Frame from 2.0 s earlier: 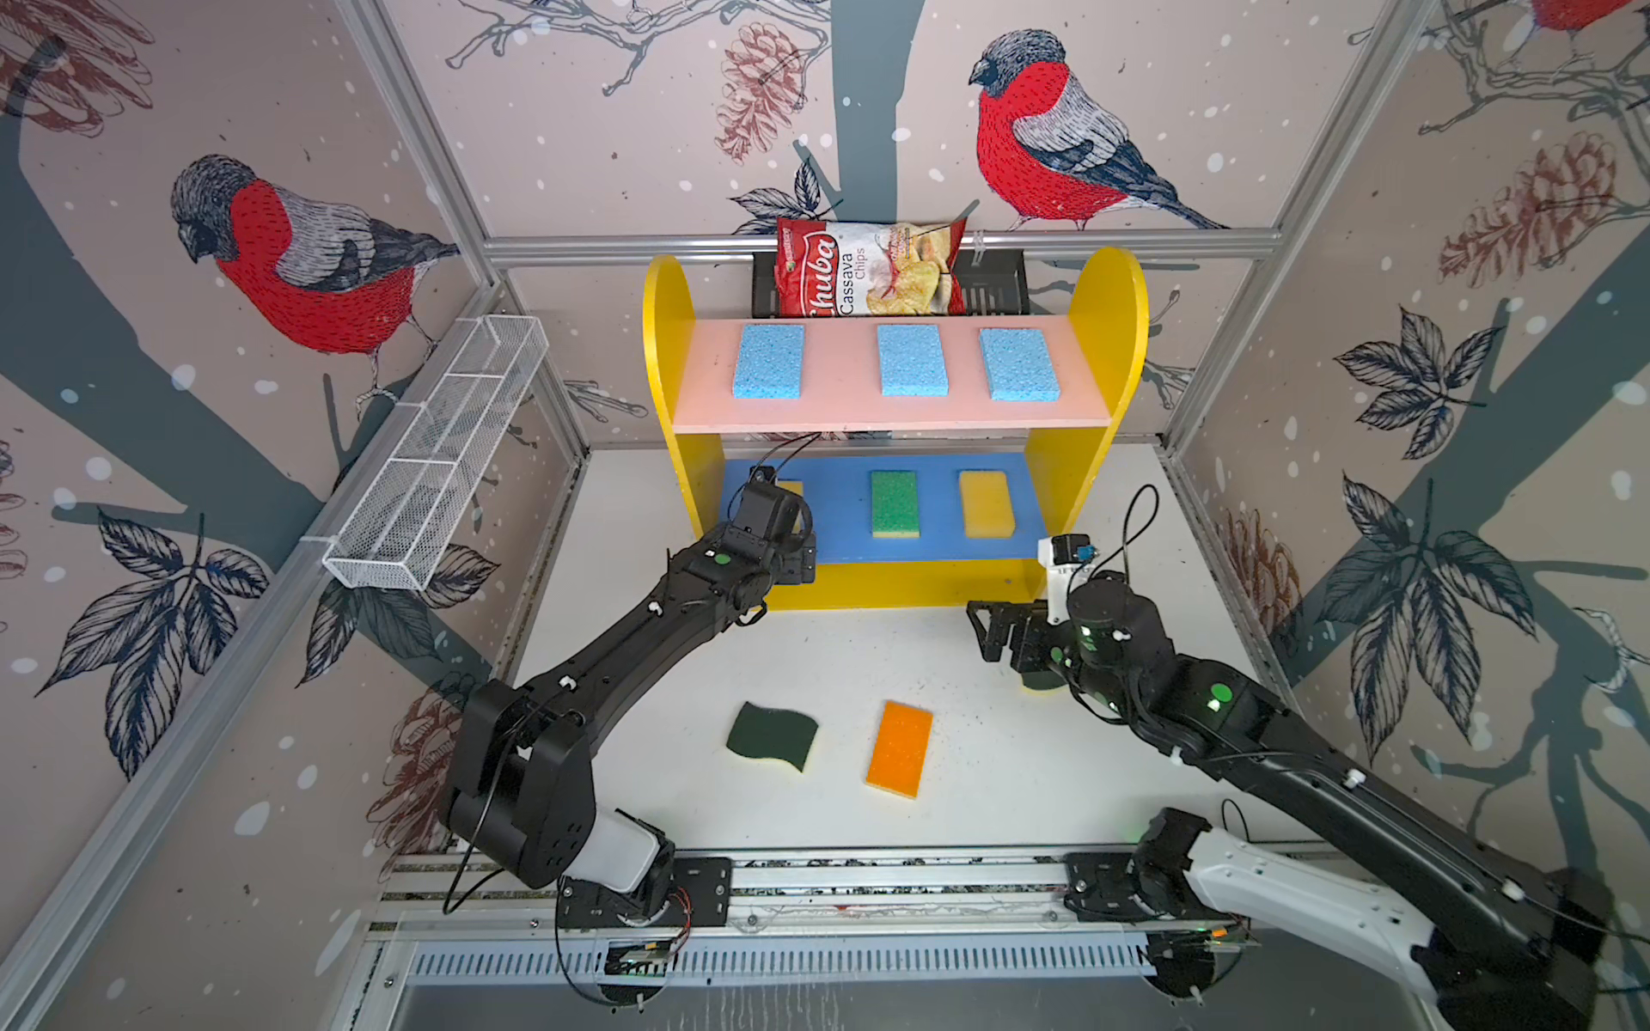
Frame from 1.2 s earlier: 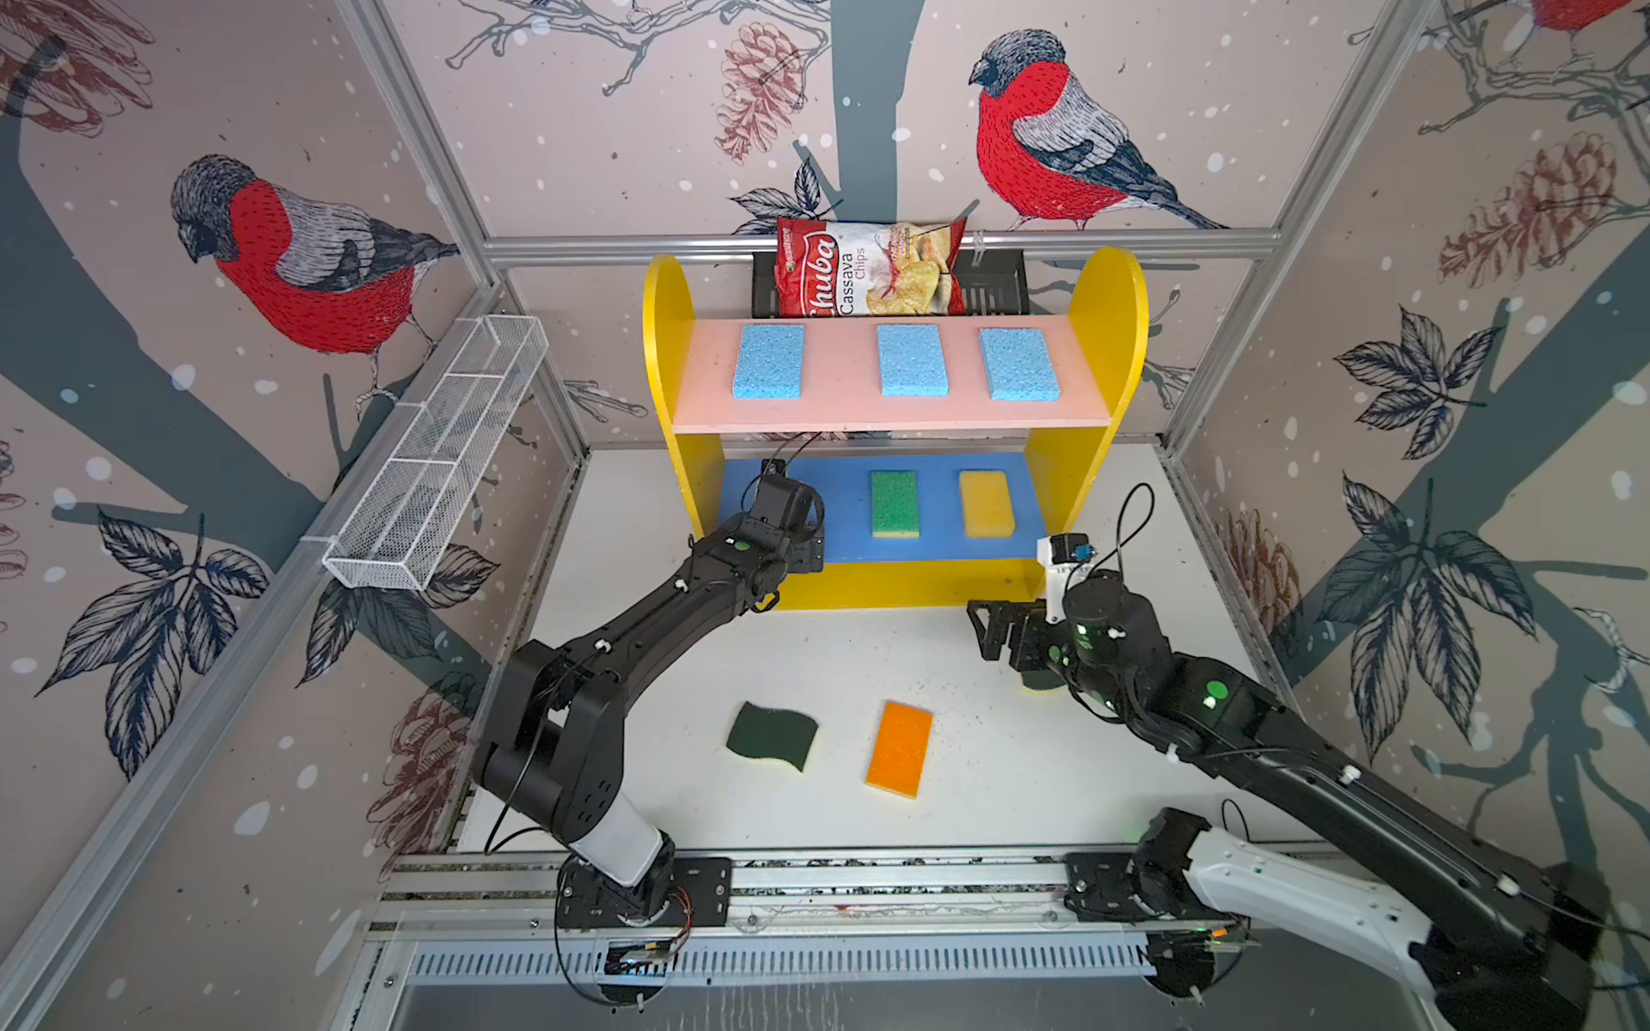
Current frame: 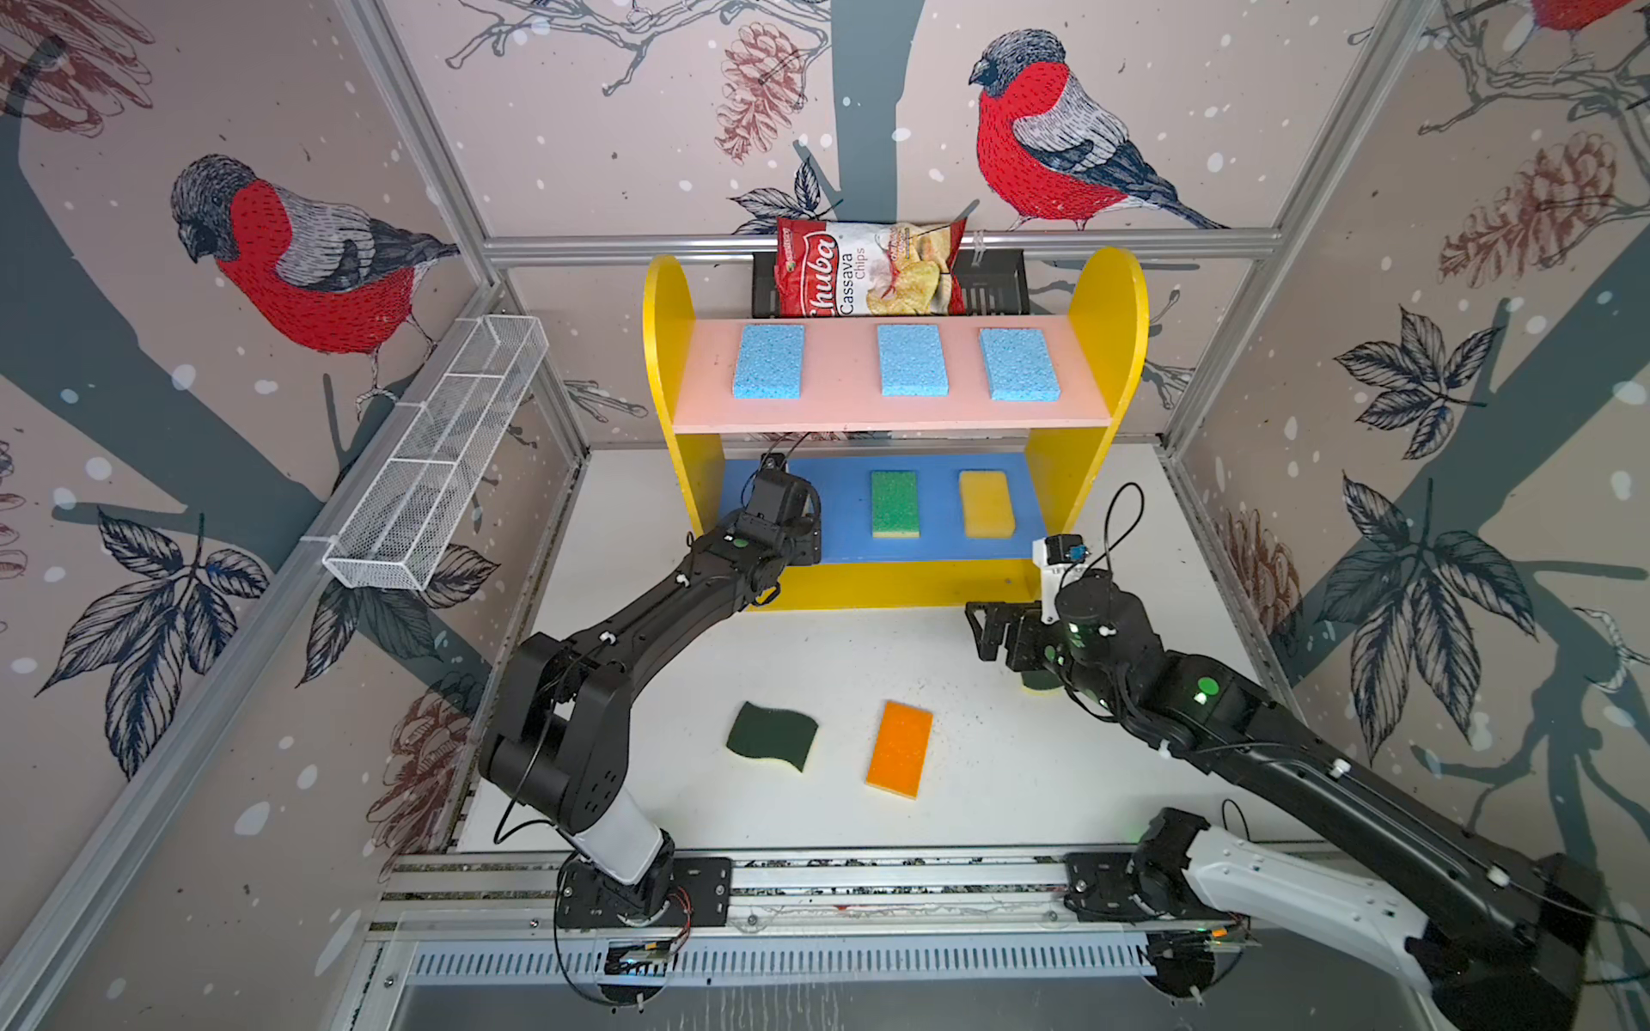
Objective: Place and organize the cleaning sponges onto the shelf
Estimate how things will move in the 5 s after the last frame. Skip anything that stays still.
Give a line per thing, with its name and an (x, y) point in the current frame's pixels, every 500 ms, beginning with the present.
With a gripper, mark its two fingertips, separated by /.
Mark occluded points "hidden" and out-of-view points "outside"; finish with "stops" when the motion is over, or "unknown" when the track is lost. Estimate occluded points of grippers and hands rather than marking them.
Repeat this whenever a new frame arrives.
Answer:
robot's left gripper: (765, 530)/(811, 530) (767, 529)/(814, 531) (763, 527)/(814, 527) (758, 534)/(813, 534) (757, 537)/(814, 538) (722, 565)/(782, 567) (701, 611)/(757, 611) (738, 600)/(762, 600) (736, 599)/(758, 596) (717, 649)/(749, 639) (703, 707)/(755, 677)
robot's right gripper: (967, 608)/(1031, 606) (968, 608)/(1032, 606) (969, 608)/(1033, 605) (971, 609)/(1035, 607) (971, 607)/(1035, 606) (969, 606)/(1034, 607) (990, 596)/(1059, 603) (1003, 606)/(1073, 613) (999, 629)/(1065, 629) (985, 661)/(1046, 659) (976, 645)/(1038, 644)

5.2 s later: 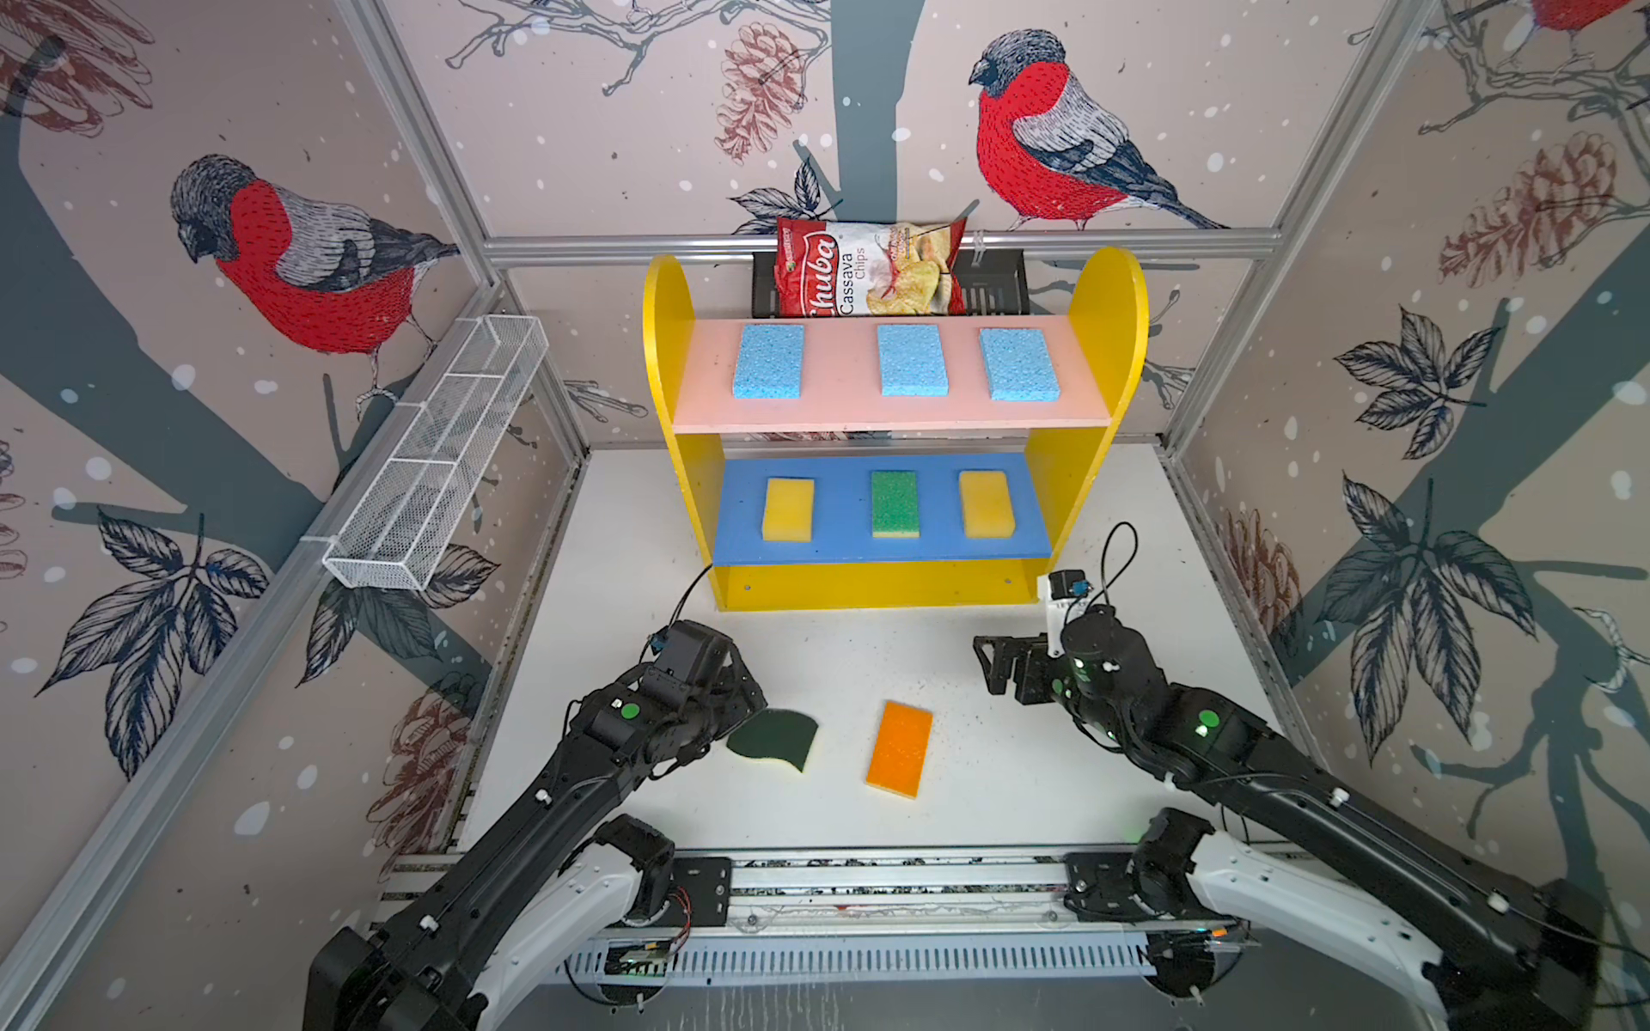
dark green wavy sponge: (771, 735) (771, 735) (771, 735) (781, 725) (802, 705) (817, 687) stops
robot's left gripper: (711, 726)/(759, 691) (757, 768)/(760, 766) (747, 787)/(749, 785) (740, 754)/(747, 749) (753, 716)/(768, 709) (775, 670)/(793, 667) (771, 651)/(808, 648) (775, 694)/(829, 701) (786, 700)/(840, 711) stops

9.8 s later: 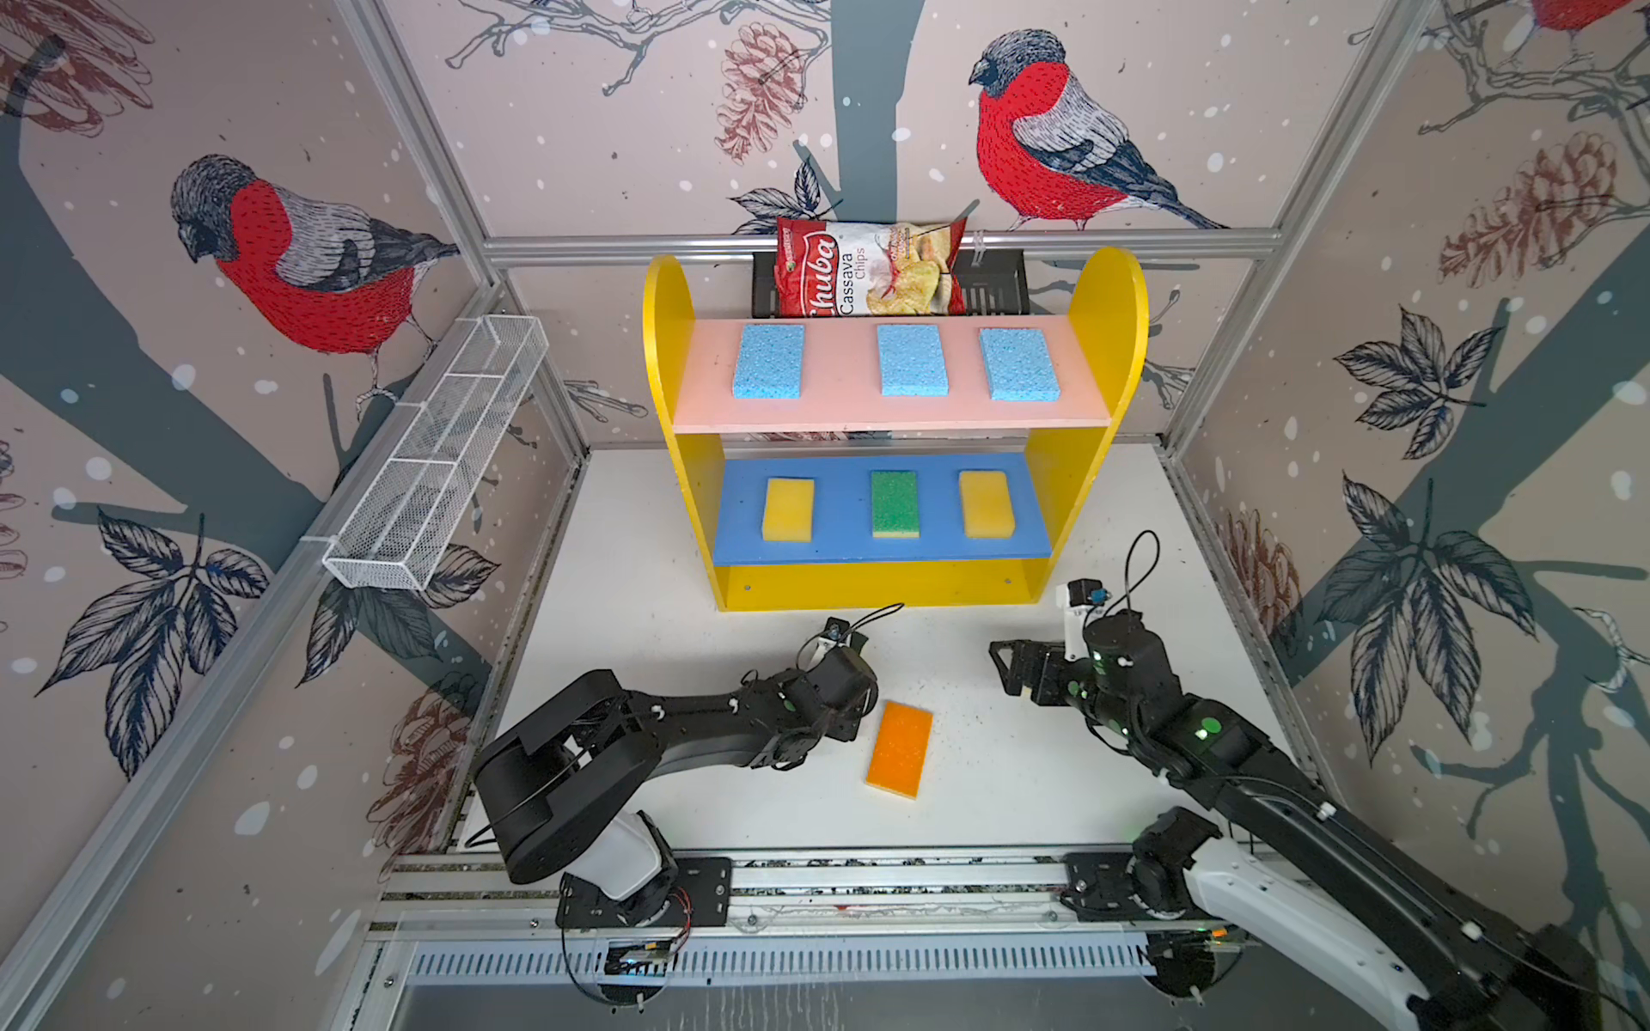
dark green wavy sponge: (838, 668) hidden hidden hidden hidden hidden hidden (776, 588) stops
robot's left gripper: (810, 691)/(853, 704) (785, 697)/(828, 707) (756, 668)/(800, 672) (753, 642)/(795, 644) (759, 625)/(800, 627) (762, 615)/(802, 616) (762, 614)/(803, 615) (760, 605)/(801, 604) (763, 599)/(805, 597) stops
robot's right gripper: (992, 647)/(1049, 650) (991, 646)/(1047, 649) (981, 642)/(1036, 642) (972, 645)/(1024, 642) (965, 652)/(1016, 644) (963, 654)/(1013, 646) (960, 656)/(1010, 648) stops

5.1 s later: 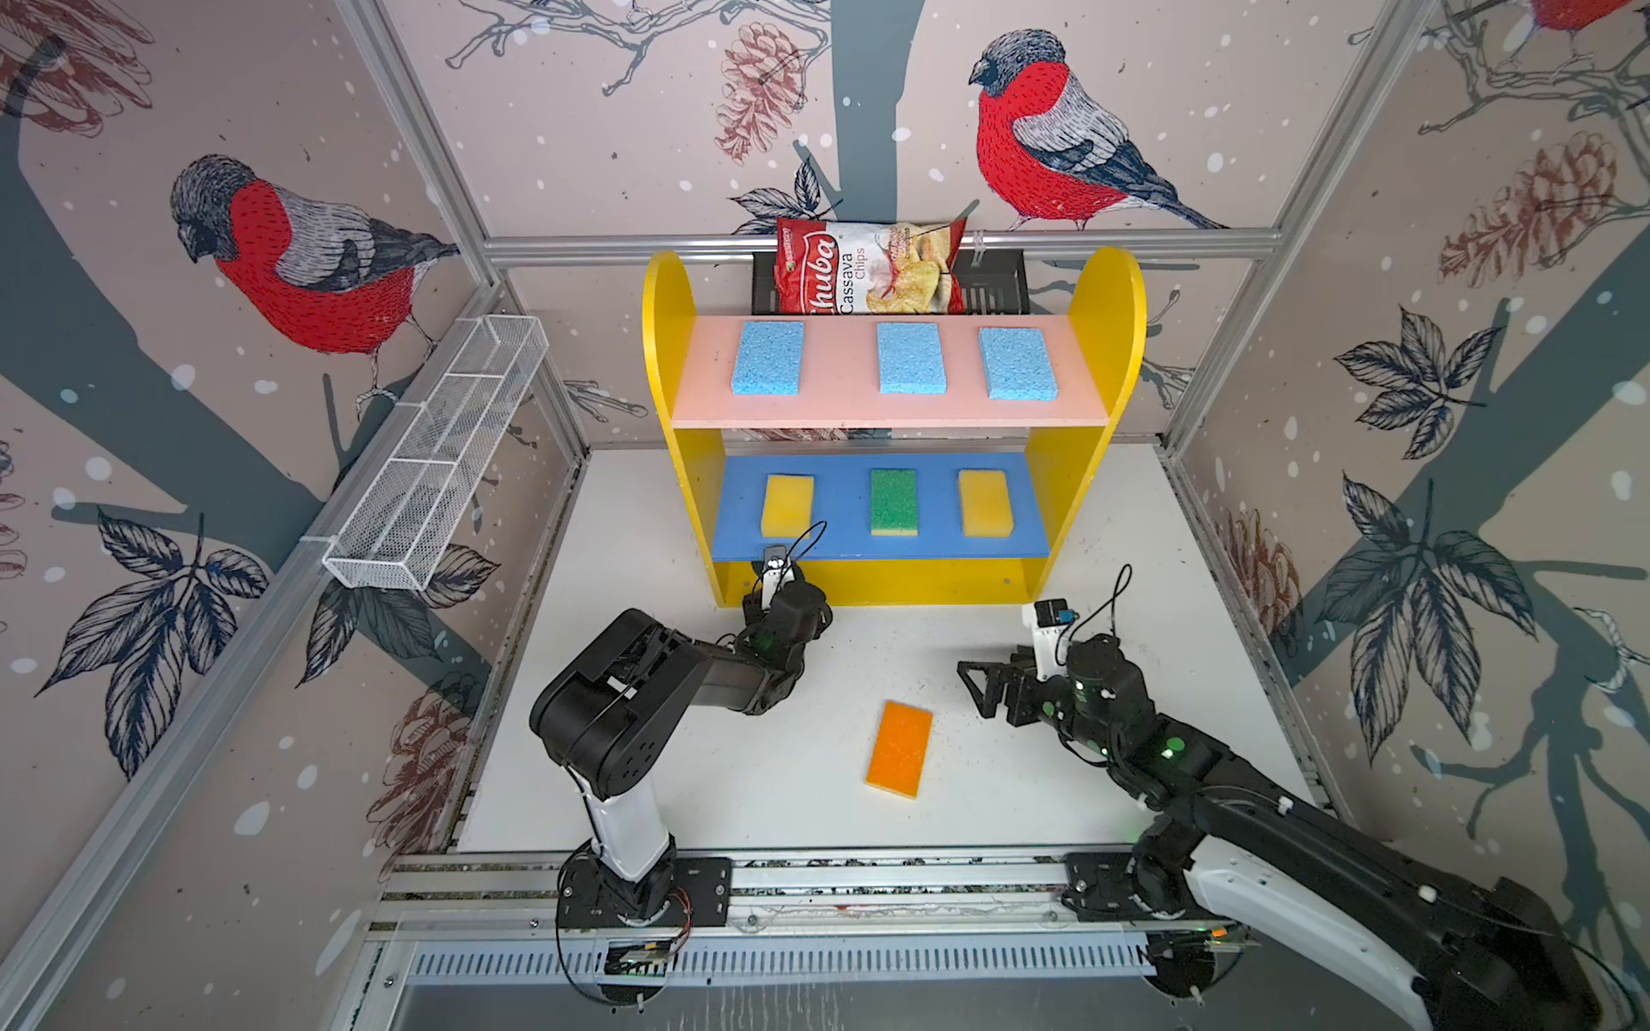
robot's left gripper: (765, 593)/(805, 590) (758, 592)/(804, 587) (755, 599)/(803, 594) (753, 599)/(802, 595) (765, 642)/(787, 639) (757, 673)/(780, 666) (771, 666)/(786, 658) (771, 659)/(780, 652) (772, 664)/(779, 656) (781, 654)/(786, 646) (772, 631)/(776, 624)

